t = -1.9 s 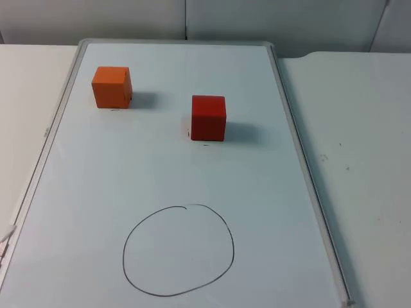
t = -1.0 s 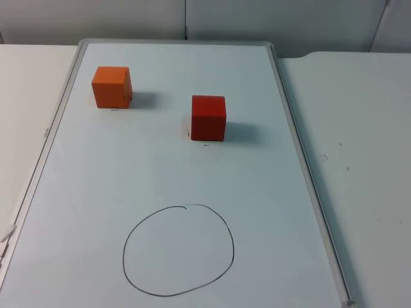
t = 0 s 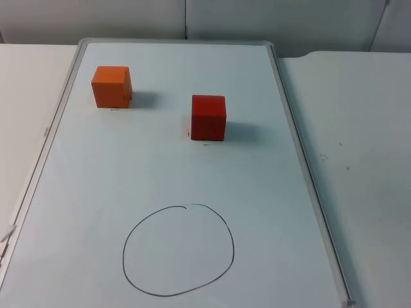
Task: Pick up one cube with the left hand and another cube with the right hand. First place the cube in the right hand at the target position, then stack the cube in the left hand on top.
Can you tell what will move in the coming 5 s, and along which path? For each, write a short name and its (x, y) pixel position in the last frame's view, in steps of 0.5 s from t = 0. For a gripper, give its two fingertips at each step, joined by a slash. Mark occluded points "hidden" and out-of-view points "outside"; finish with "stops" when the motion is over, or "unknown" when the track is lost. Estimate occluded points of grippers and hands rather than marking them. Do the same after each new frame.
orange cube: (112, 87) (112, 87) (112, 87) (112, 87) (110, 80) (100, 49) hidden hidden hidden hidden hidden
left gripper: outside (81, 50)/(148, 54) (96, 68)/(157, 73) (89, 85)/(150, 92) (89, 81)/(138, 89) (78, 47)/(121, 56) outside outside outside outside outside

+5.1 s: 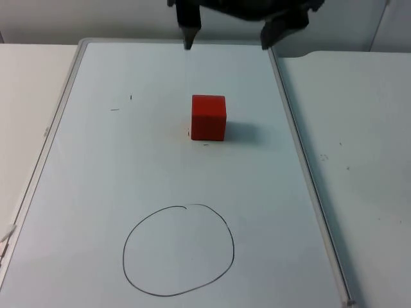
red cube: (209, 118) (209, 118) (209, 118) (217, 117) hidden hidden hidden (408, 110) (361, 114) (248, 180) (194, 224)
right gripper: (187, 49)/(265, 49) (177, 98)/(245, 99) (182, 126)/(242, 126) (198, 124)/(235, 123) outside outside outside outside (353, 114)/(369, 146) (232, 166)/(264, 206) (172, 208)/(209, 248)

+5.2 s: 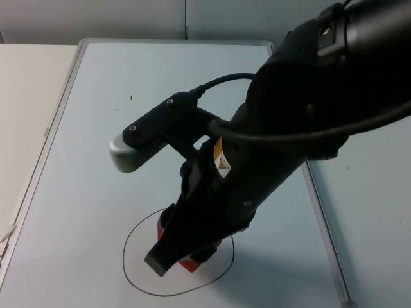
orange cube: hidden hidden hidden hidden hidden hidden hidden (1, 2) (36, 39) (95, 102) (154, 164)
red cube: (188, 235) (186, 244) stops
right gripper: (164, 223)/(200, 261) (156, 239)/(191, 277) (146, 249)/(179, 288) (136, 160)/(187, 191) (136, 35)/(213, 53) outside outside outside outside outside outside

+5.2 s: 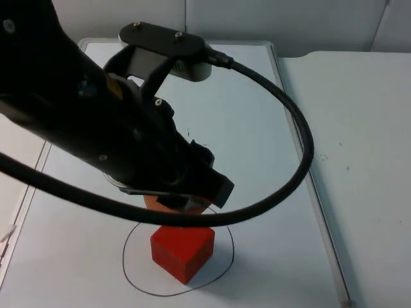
orange cube: (177, 189) (175, 199) (173, 209) (173, 211) (175, 214) (175, 216) (173, 215) (173, 214) (172, 219) stops
left gripper: (168, 205)/(202, 166) (167, 216)/(198, 176) (165, 227)/(195, 187) (164, 229)/(195, 189) (166, 232)/(196, 192) (167, 234)/(196, 195) (165, 234)/(194, 194) (164, 233)/(194, 193) (164, 238)/(194, 198) stops

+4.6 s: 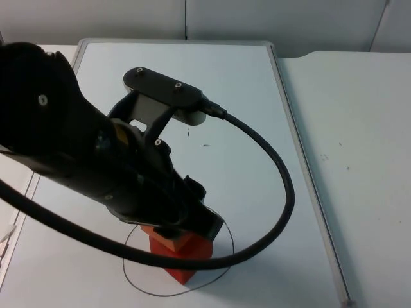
left gripper: (167, 236)/(196, 196) (166, 239)/(197, 197) (165, 242)/(198, 198) (168, 241)/(200, 196) (192, 117)/(235, 57) outside outside outside outside outside outside

